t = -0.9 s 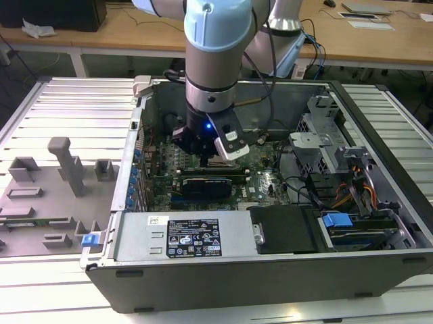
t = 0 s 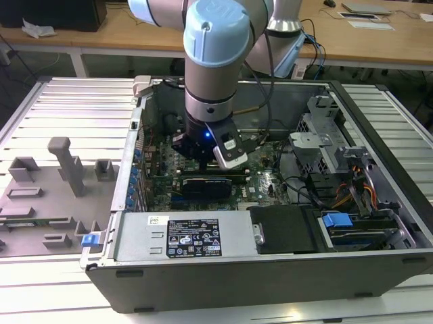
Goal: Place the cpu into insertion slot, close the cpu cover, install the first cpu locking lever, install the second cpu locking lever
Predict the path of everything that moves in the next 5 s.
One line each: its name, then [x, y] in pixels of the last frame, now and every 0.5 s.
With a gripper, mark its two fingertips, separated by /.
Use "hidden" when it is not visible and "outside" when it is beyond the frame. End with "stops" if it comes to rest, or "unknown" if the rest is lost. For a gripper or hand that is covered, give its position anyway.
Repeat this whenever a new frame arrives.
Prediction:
gripper: [206, 167]/[205, 167] [203, 166]/[203, 166] [201, 166]/[201, 166] [200, 167]/[200, 167] [201, 167]/[200, 167] [201, 160]/[200, 160] [205, 160]/[204, 160] [215, 160]/[215, 160] [217, 161]/[217, 161] [219, 159]/[218, 159] [221, 159]/[221, 159]

